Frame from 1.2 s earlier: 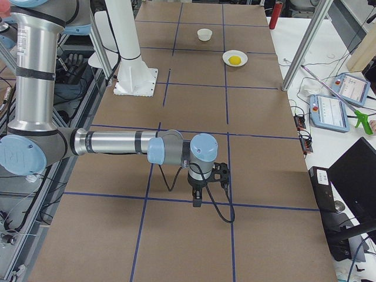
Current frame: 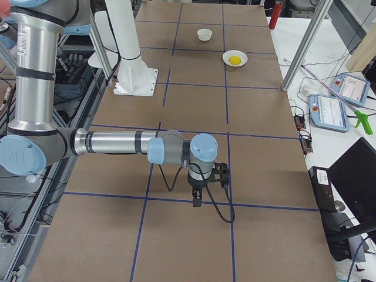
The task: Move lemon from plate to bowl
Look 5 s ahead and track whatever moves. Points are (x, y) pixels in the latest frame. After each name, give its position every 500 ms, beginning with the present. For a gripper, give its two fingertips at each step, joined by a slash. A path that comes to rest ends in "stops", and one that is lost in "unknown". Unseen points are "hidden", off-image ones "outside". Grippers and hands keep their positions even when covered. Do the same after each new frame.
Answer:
yellow lemon: (235, 60) (235, 60) (235, 60) (235, 60) (235, 60) (236, 59) (236, 58) (231, 42) (223, 29) (212, 24) (208, 25)
robot's left gripper: outside (224, 8)/(221, 13) (232, 32)/(231, 38) (235, 47)/(236, 53) (235, 56)/(236, 63) (234, 60)/(234, 67) (235, 59)/(236, 64) (235, 42)/(236, 47) (220, 29)/(219, 33) (210, 25)/(209, 29) (208, 28)/(208, 32)

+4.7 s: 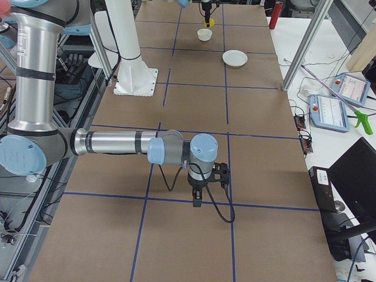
yellow lemon: (209, 23) (207, 27) (206, 30) (205, 33) stops
robot's left gripper: (209, 25)/(208, 29) (208, 29)/(207, 33) (206, 32)/(205, 35) (205, 30)/(204, 35) (204, 25)/(202, 29) (209, 4)/(206, 10) outside stops

